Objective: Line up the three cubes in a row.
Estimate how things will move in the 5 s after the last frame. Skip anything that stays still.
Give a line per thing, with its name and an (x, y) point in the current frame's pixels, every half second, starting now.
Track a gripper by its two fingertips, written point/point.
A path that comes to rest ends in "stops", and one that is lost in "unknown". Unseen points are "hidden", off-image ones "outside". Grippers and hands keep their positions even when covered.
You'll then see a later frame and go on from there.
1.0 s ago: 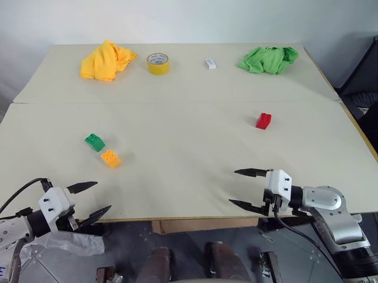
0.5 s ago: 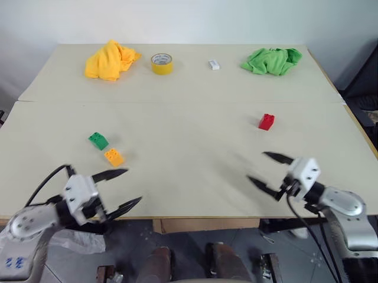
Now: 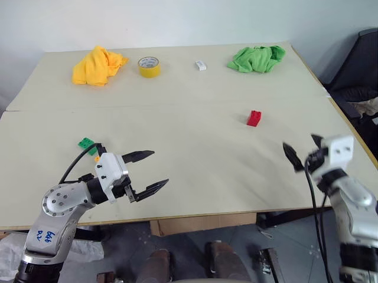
red toy brick: (254, 119) (259, 117) (259, 117) (220, 104) (194, 153) (197, 155) (201, 158) stops
green toy brick: (88, 146) (90, 144) (86, 146) (84, 147) (83, 147) (87, 146) (91, 144) (89, 140) (80, 131) (71, 121) (104, 127)
left gripper: (155, 152)/(169, 179) (159, 157)/(173, 183) (159, 154)/(174, 181) (155, 153)/(170, 180) (149, 157)/(164, 184) (95, 180)/(119, 194) (41, 202)/(73, 204) (25, 189)/(58, 187) (39, 158)/(66, 159) (52, 126)/(73, 131) (97, 120)/(111, 133)
right gripper: (311, 134)/(283, 142) (280, 110)/(250, 113) (267, 114)/(252, 115) (222, 96)/(210, 107) (187, 147)/(188, 160) (196, 151)/(196, 172) (204, 155)/(203, 184) (206, 151)/(204, 182) (205, 147)/(201, 177) (204, 142)/(199, 173) (220, 139)/(214, 169)

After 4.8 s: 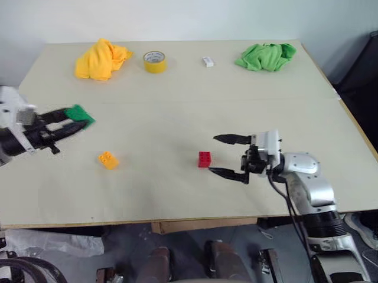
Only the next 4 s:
green toy brick: (80, 116) (140, 143) (174, 158) (168, 156) (167, 156) (168, 157) (166, 158) (167, 158) (170, 157)
orange-yellow toy brick: (108, 160) (108, 160) (109, 160) (110, 159) (108, 159) (110, 159) (106, 161) (119, 159) (133, 157)
left gripper: (71, 109)/(89, 121) (136, 136)/(146, 150) (174, 150)/(178, 167) (164, 137)/(168, 161) (96, 144)/(114, 163) (53, 181)/(79, 188) (94, 158)/(112, 168) (117, 153)/(129, 165) (134, 150)/(141, 165)
right gripper: (213, 137)/(207, 168) (230, 140)/(224, 170) (240, 142)/(233, 171) (235, 141)/(228, 171) (222, 142)/(217, 172) (211, 143)/(208, 174) (209, 147)/(207, 178) (213, 147)/(208, 177) (219, 148)/(212, 178)

